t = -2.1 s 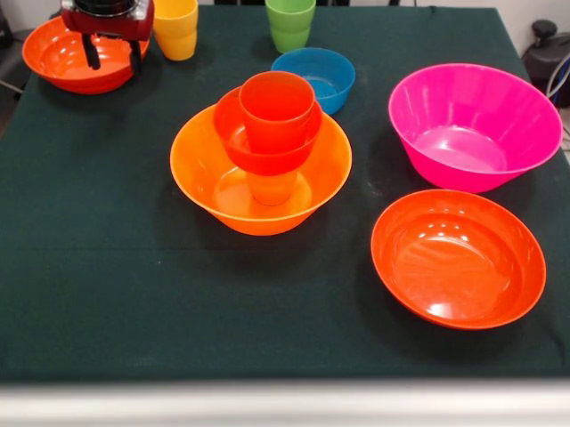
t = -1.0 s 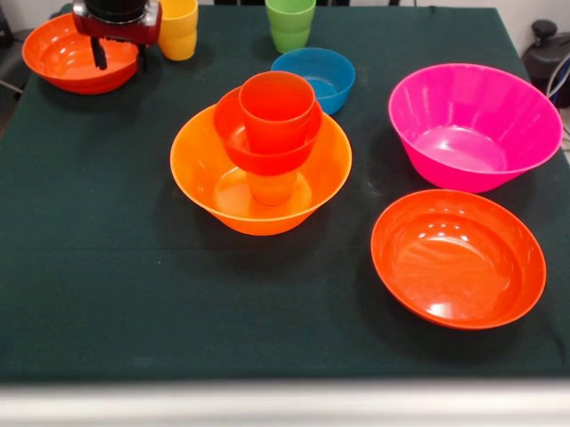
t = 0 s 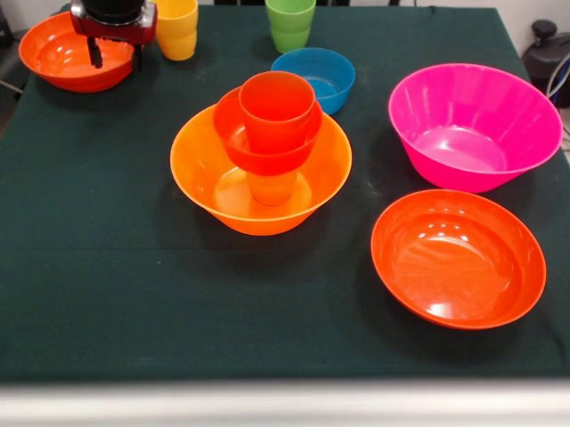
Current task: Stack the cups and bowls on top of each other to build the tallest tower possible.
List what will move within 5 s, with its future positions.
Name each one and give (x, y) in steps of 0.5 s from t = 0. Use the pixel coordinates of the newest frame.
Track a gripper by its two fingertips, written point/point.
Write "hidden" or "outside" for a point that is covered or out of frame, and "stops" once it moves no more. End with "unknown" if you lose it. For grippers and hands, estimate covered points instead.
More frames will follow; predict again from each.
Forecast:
red-orange shallow bowl: (79, 52) (76, 50) (70, 50) (68, 56) (67, 68) (65, 62) (56, 62) (52, 43) (56, 33) (61, 31) (64, 33)
gripper: (141, 78)/(112, 74) (133, 78)/(130, 78) (130, 77)/(127, 76) (127, 72)/(126, 71) (134, 59)/(134, 59) (131, 62)/(131, 62) (120, 60)/(120, 60) (121, 42)/(121, 42) (130, 31)/(130, 31) (139, 33)/(139, 33) (143, 35)/(143, 35)

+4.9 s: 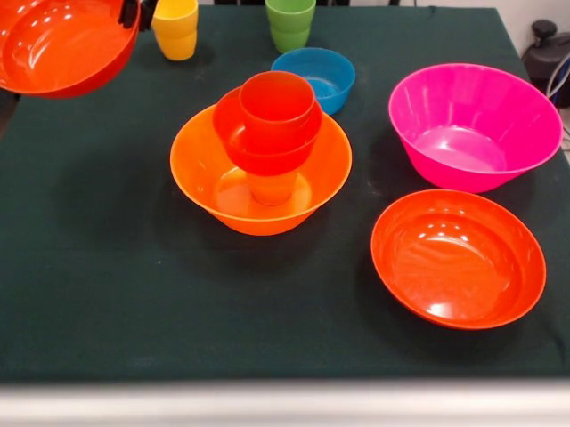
red-orange shallow bowl: (63, 31) (65, 36) (67, 45) (75, 49) (90, 41) (96, 33) (96, 22) (116, 19) (132, 14) (136, 18) (155, 29)
gripper: (140, 33)/(140, 33) (143, 36)/(143, 36) (144, 47)/(144, 47) (156, 56)/(156, 56) (177, 52)/(177, 52) (188, 45)/(188, 45) (186, 36)/(186, 36) (206, 31)/(206, 31) (233, 30)/(233, 30) (231, 36)/(231, 36) (246, 43)/(246, 43)

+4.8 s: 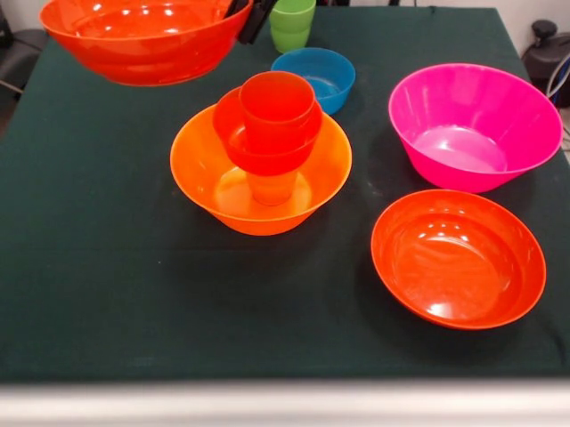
red-orange shallow bowl: (146, 25) (174, 38) (190, 46) (189, 45) (194, 44) (204, 47) (213, 47) (220, 42) (233, 36) (247, 36) (257, 41)
gripper: (240, 42)/(240, 42) (271, 49)/(271, 49) (281, 60)/(281, 60) (274, 59)/(274, 59) (277, 58)/(277, 58) (290, 62)/(290, 62) (300, 60)/(300, 60) (304, 55)/(304, 55) (317, 47)/(317, 47) (330, 53)/(330, 53) (339, 58)/(339, 58)

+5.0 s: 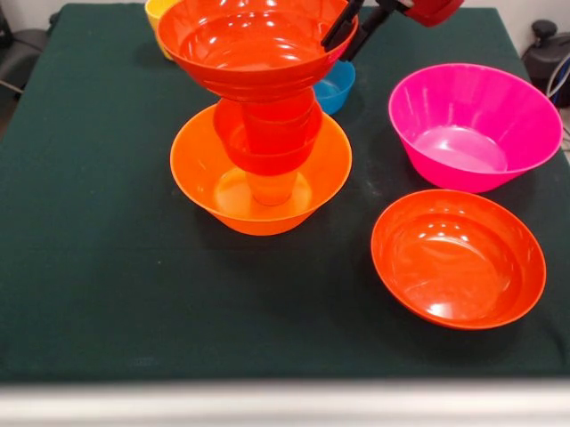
red-orange shallow bowl: (257, 41) (261, 45) (259, 49) (258, 55) (256, 61) (257, 61) (258, 61) (259, 61) (260, 61) (263, 61) (266, 62)
gripper: (339, 58)/(339, 58) (344, 61)/(344, 61) (342, 65)/(342, 65) (336, 75)/(336, 75) (336, 77)/(336, 77) (336, 77)/(336, 77) (338, 78)/(338, 78) (339, 78)/(339, 78) (339, 77)/(339, 77) (342, 78)/(342, 78) (345, 78)/(345, 78)

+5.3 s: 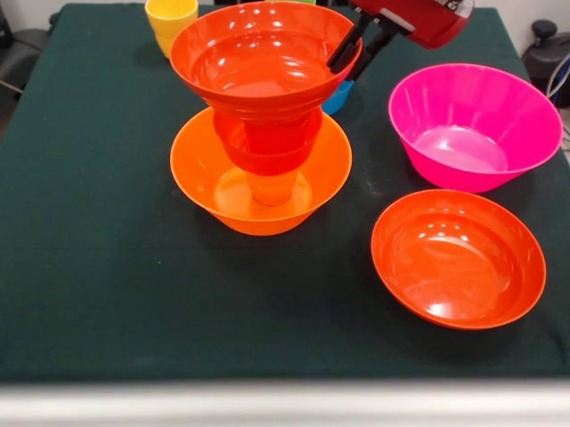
gripper: (345, 78)/(345, 78) (344, 78)/(344, 78) (341, 77)/(341, 77) (358, 86)/(323, 67) (358, 86)/(323, 67) (360, 79)/(324, 59) (375, 49)/(336, 26) (392, 28)/(351, 4) (401, 24)/(360, 2) (412, 34)/(372, 13) (437, 34)/(397, 13)

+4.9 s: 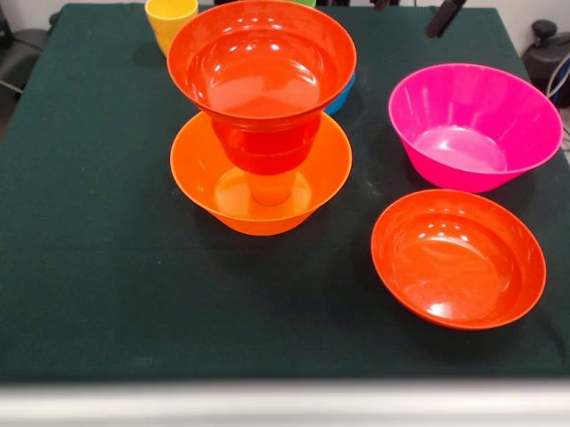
gripper: (431, 34)/(390, 13) (443, 34)/(403, 13) (431, 43)/(392, 22) (417, 51)/(381, 30) (426, 51)/(390, 31) (438, 51)/(401, 32) (433, 50)/(398, 31) (421, 47)/(388, 27) (415, 43)/(384, 24) (415, 46)/(384, 27) (416, 52)/(384, 32)

